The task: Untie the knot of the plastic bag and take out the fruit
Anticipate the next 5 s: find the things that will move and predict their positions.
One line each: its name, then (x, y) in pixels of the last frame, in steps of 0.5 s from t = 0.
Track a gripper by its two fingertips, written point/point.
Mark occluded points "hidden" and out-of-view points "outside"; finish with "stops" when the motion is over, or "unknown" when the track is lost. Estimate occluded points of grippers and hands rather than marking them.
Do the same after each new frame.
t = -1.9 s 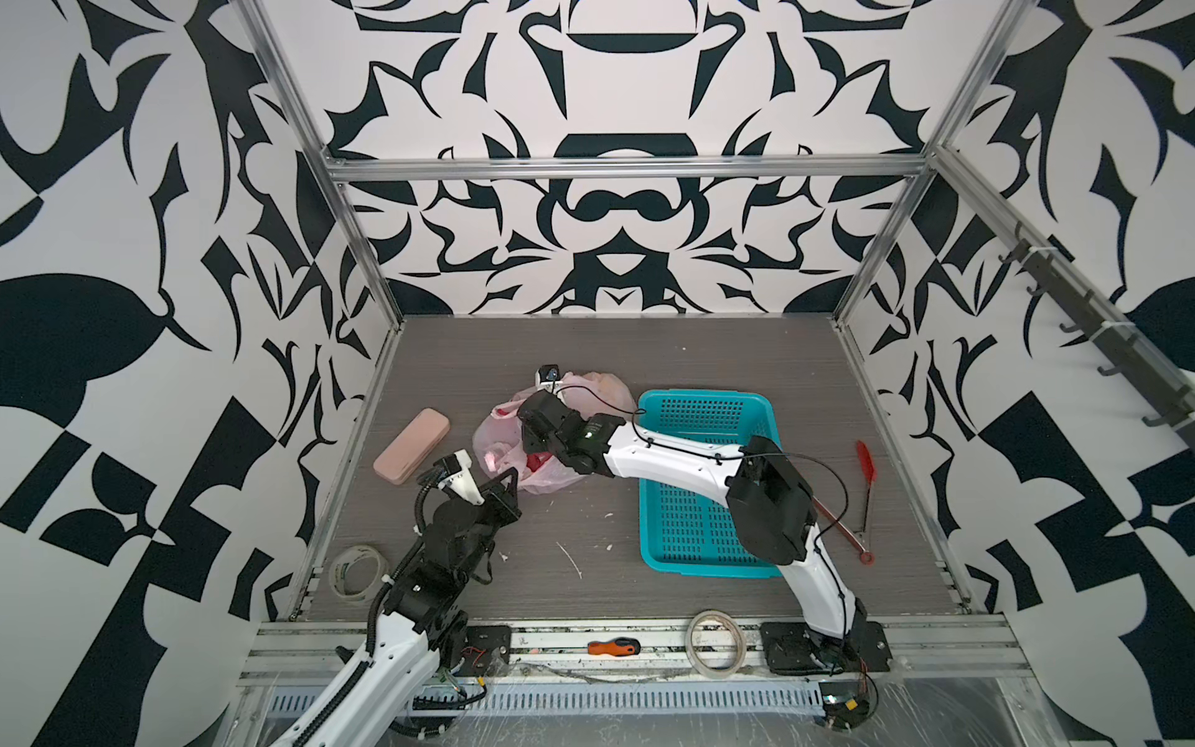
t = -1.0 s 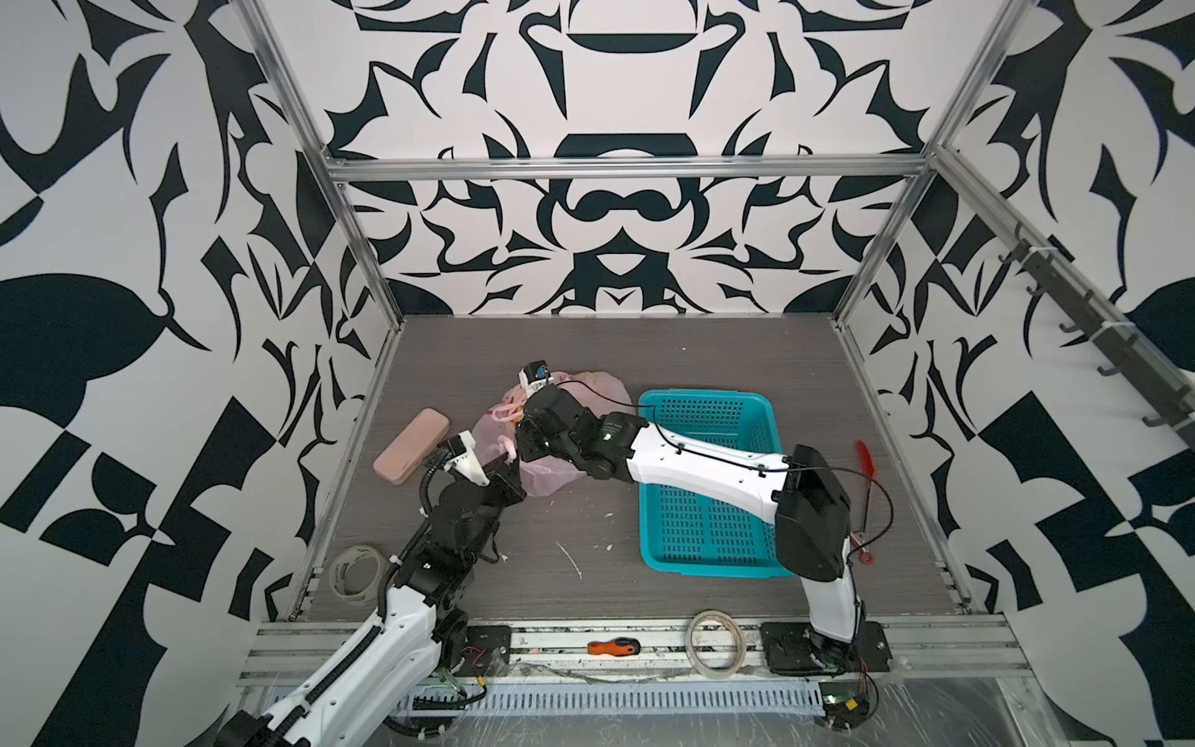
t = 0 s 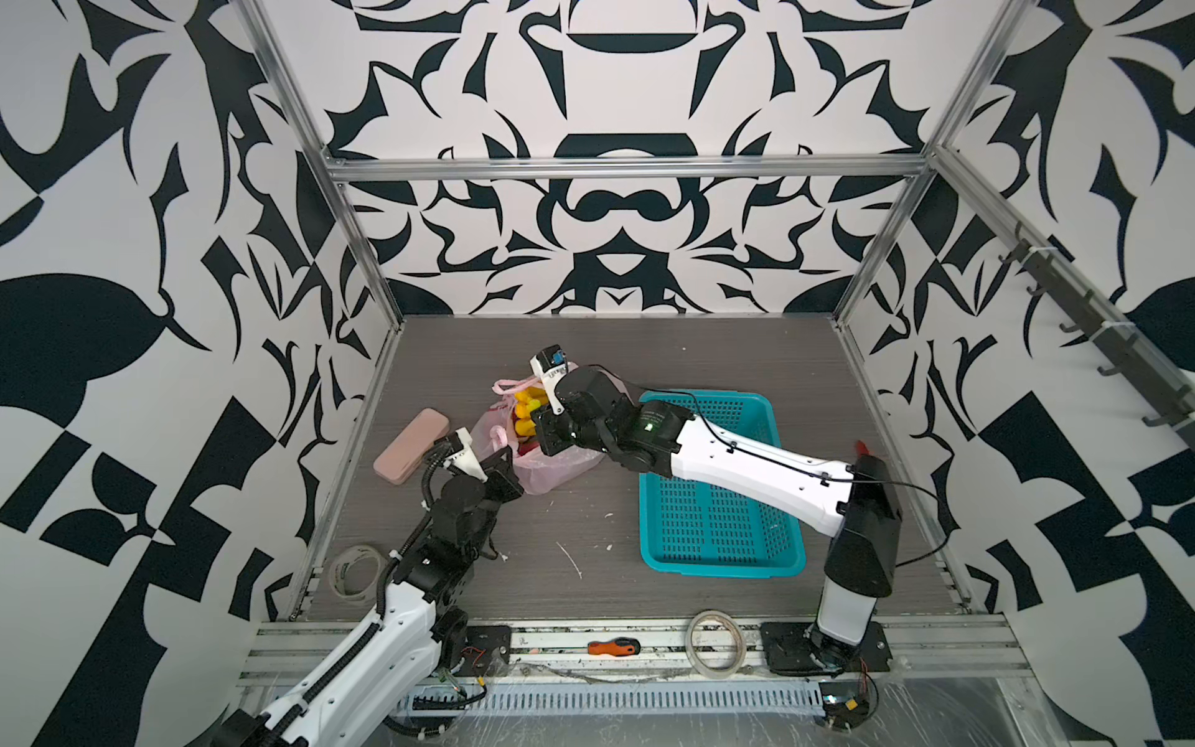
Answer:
yellow banana bunch: (536, 415) (538, 411) (543, 422) (537, 440) (531, 459) (554, 469) (618, 442) (682, 414) (699, 413) (703, 428) (705, 437)
robot's right gripper: (531, 416)/(535, 415) (533, 416)/(537, 415) (541, 430)/(544, 427) (542, 439)/(545, 436) (534, 469)/(537, 465) (558, 488)/(561, 484) (630, 465)/(633, 462) (684, 421)/(688, 420) (689, 410)/(692, 410) (682, 417)/(685, 417) (680, 429)/(683, 429)

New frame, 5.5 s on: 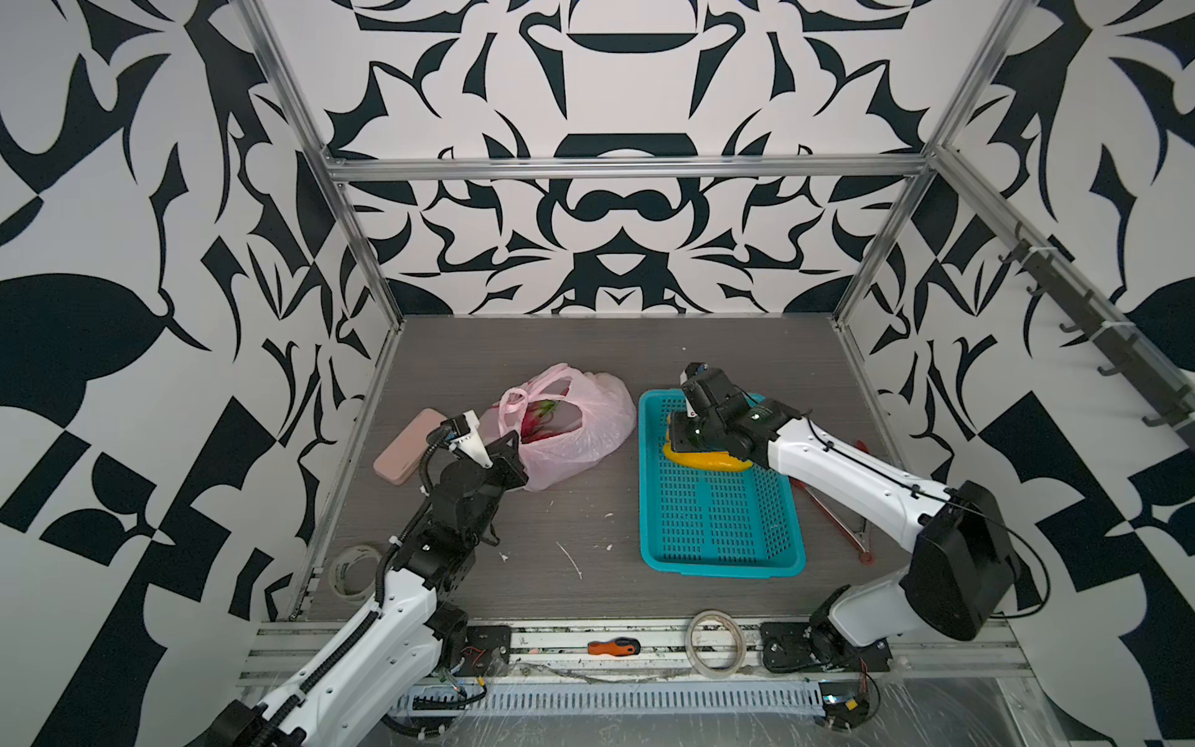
red dragon fruit: (547, 424) (547, 424) (545, 428) (546, 437) (547, 445) (548, 450) (547, 452) stops
robot's left gripper: (514, 433)/(515, 433) (513, 434)/(513, 434) (513, 439)/(513, 439) (516, 445)/(516, 445) (517, 456)/(517, 456) (520, 471)/(520, 471) (520, 474)/(521, 474) (520, 472)/(520, 472) (521, 473)/(521, 472) (523, 482)/(523, 482) (527, 485)/(527, 485)
robot's right gripper: (675, 432)/(680, 432) (672, 432)/(681, 433) (663, 432)/(682, 432) (651, 428)/(672, 426) (564, 437)/(578, 430) (541, 464)/(551, 460) (531, 446)/(552, 440) (534, 447)/(556, 442) (532, 444)/(563, 444) (526, 446)/(573, 453) (527, 445)/(571, 459)

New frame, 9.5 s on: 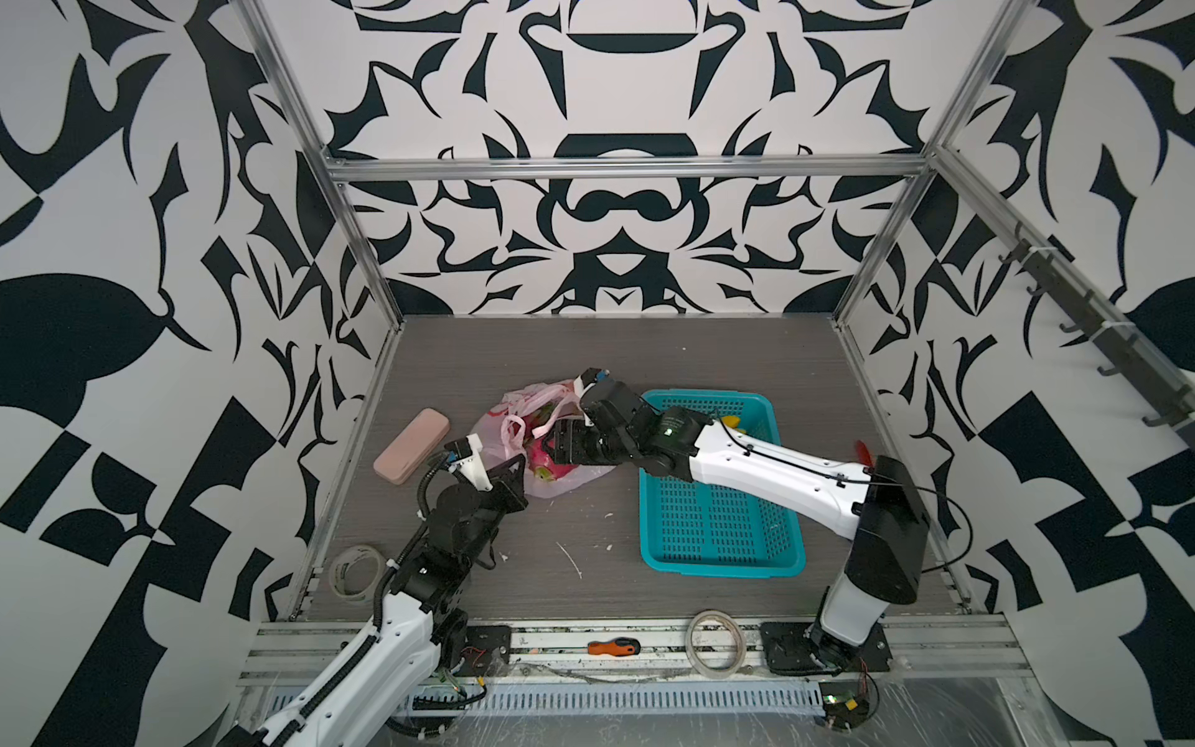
red dragon fruit: (553, 452) (565, 477) (603, 504) (651, 501) (704, 478) (723, 489) (724, 500) (718, 510) stops
robot's right gripper: (543, 444)/(577, 446) (550, 475)/(584, 467) (592, 503)/(626, 491) (639, 503)/(673, 490) (692, 472)/(731, 471) (721, 477)/(760, 484) (709, 491)/(747, 496) (702, 499)/(739, 501) stops

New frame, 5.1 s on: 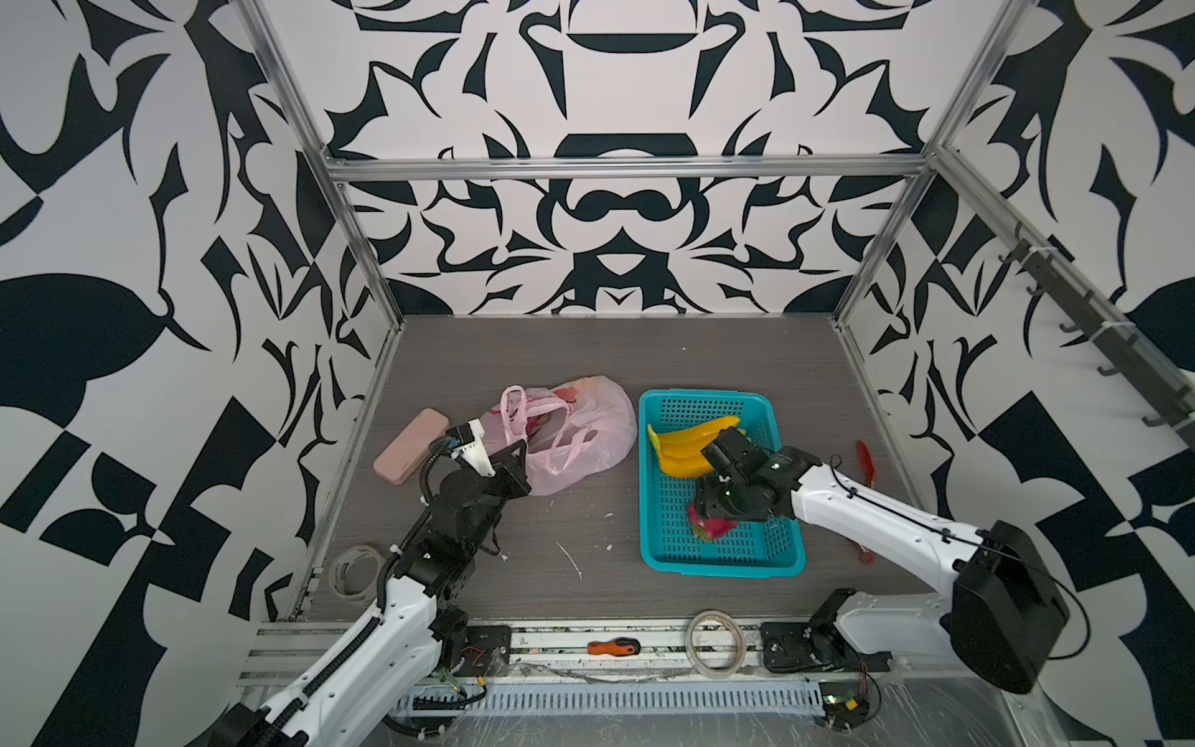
robot's left gripper: (522, 442)/(522, 442) (522, 446)/(522, 446) (522, 454)/(522, 454) (525, 465)/(525, 465) stops
robot's right gripper: (698, 506)/(734, 507) (697, 502)/(743, 503) (655, 473)/(686, 466) (573, 485)/(591, 479) (538, 452)/(554, 448) (547, 431)/(565, 429) (543, 435)/(562, 429) (569, 483)/(582, 477) (553, 481)/(565, 476) (536, 459)/(547, 455) (537, 441)/(553, 441)

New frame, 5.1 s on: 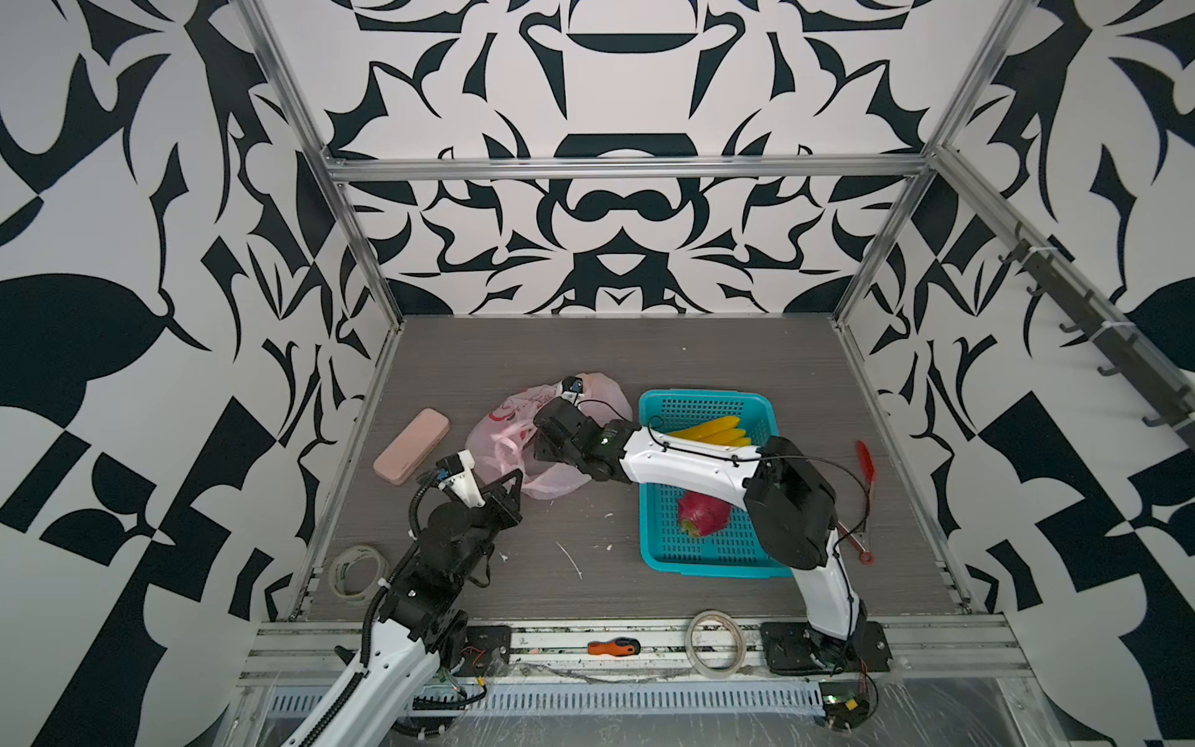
robot's right gripper: (536, 437)/(554, 438) (527, 446)/(553, 453) (521, 442)/(548, 451) (520, 446)/(546, 454) (522, 444)/(547, 453) (513, 435)/(539, 448) (506, 432)/(530, 452) (503, 426)/(523, 448) (502, 425)/(519, 446) (510, 429)/(518, 438) (531, 435)/(535, 439)

